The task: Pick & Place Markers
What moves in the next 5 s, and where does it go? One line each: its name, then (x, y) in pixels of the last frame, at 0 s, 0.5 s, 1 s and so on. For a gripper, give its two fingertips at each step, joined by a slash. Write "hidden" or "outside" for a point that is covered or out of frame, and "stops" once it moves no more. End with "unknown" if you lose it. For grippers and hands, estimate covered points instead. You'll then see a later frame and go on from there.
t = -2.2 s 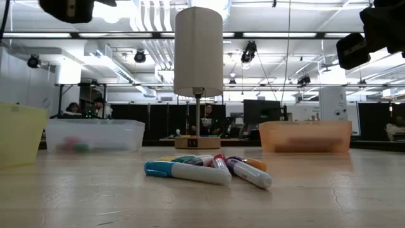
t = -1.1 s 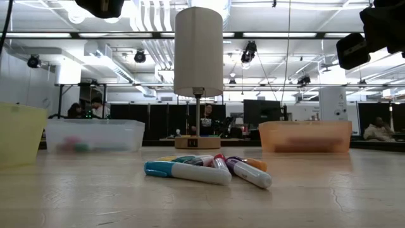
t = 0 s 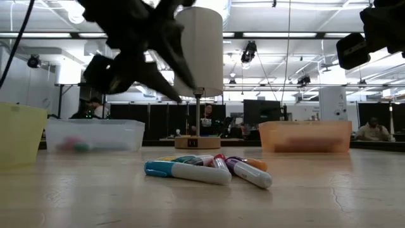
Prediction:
yellow-capped marker: (182, 160) (182, 160) (182, 160) (170, 161) (168, 161) (104, 72) hidden hidden hidden hidden hidden
robot's left gripper: (184, 89)/(196, 77) (171, 139)/(185, 131) (171, 146)/(185, 140) (170, 164)/(184, 160) (168, 162)/(170, 162) (120, 73)/(122, 71) outside outside (52, 35)/(70, 24) outside outside

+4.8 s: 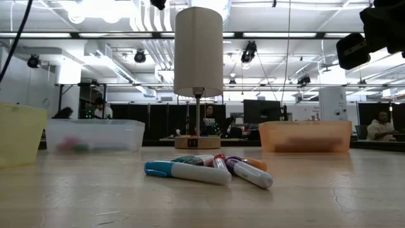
robot's left gripper: outside outside outside outside outside outside (231, 27)/(247, 5) (220, 34)/(237, 12) (203, 45)/(216, 24) (178, 23)/outside (174, 139)/(165, 141)

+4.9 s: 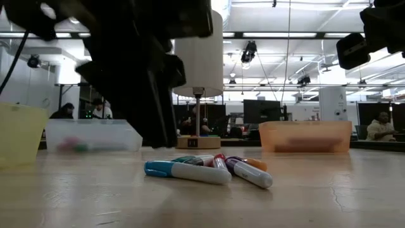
blue-capped marker: (188, 172) (180, 159) (172, 146) (100, 73) (9, 34) (2, 92) (2, 95) (2, 95) hidden hidden hidden
robot's left gripper: (172, 130)/(163, 128) (155, 174)/(141, 179) (148, 138)/(147, 137) (67, 7)/(66, 3) outside outside outside outside outside outside outside

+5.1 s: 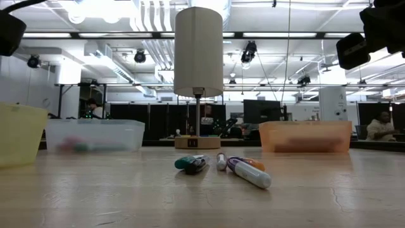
black-capped marker: (197, 165) (197, 165) (197, 165) (197, 165) (197, 165) (197, 165) (197, 165) (197, 165) (197, 165) (192, 164) (187, 163)
green-capped marker: (190, 161) (190, 161) (190, 161) (190, 161) (190, 161) (190, 161) (190, 161) (190, 161) (190, 161) (181, 159) (170, 158)
robot's left gripper: outside outside outside outside outside outside outside outside (195, 88)/(209, 74) (196, 149)/(215, 138) (181, 131)/(200, 122)

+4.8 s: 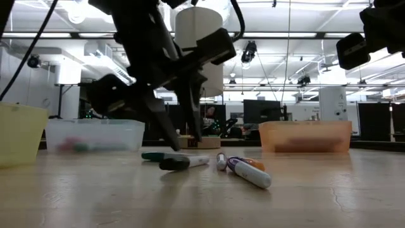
black-capped marker: (184, 163) (190, 164) (189, 163) (175, 163) (157, 134) (57, 160) (23, 173) (10, 178) (2, 182) (2, 182) (2, 187)
robot's left gripper: (182, 139)/(202, 130) (190, 128)/(209, 118) (188, 148)/(207, 139) (173, 168)/(186, 164) (172, 145)/(174, 144) (69, 40)/(69, 39) outside (14, 40)/(0, 26) (29, 74)/outside outside outside

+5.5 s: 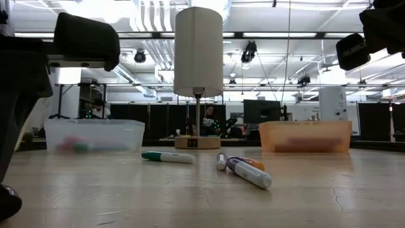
black-capped marker: (3, 200) (3, 200) (3, 200) (3, 200) hidden (16, 139) (30, 41) (2, 84) hidden hidden hidden
robot's left gripper: outside outside outside (11, 173)/outside (5, 182)/outside (66, 75)/(57, 74) (42, 7)/(37, 4) outside outside outside outside

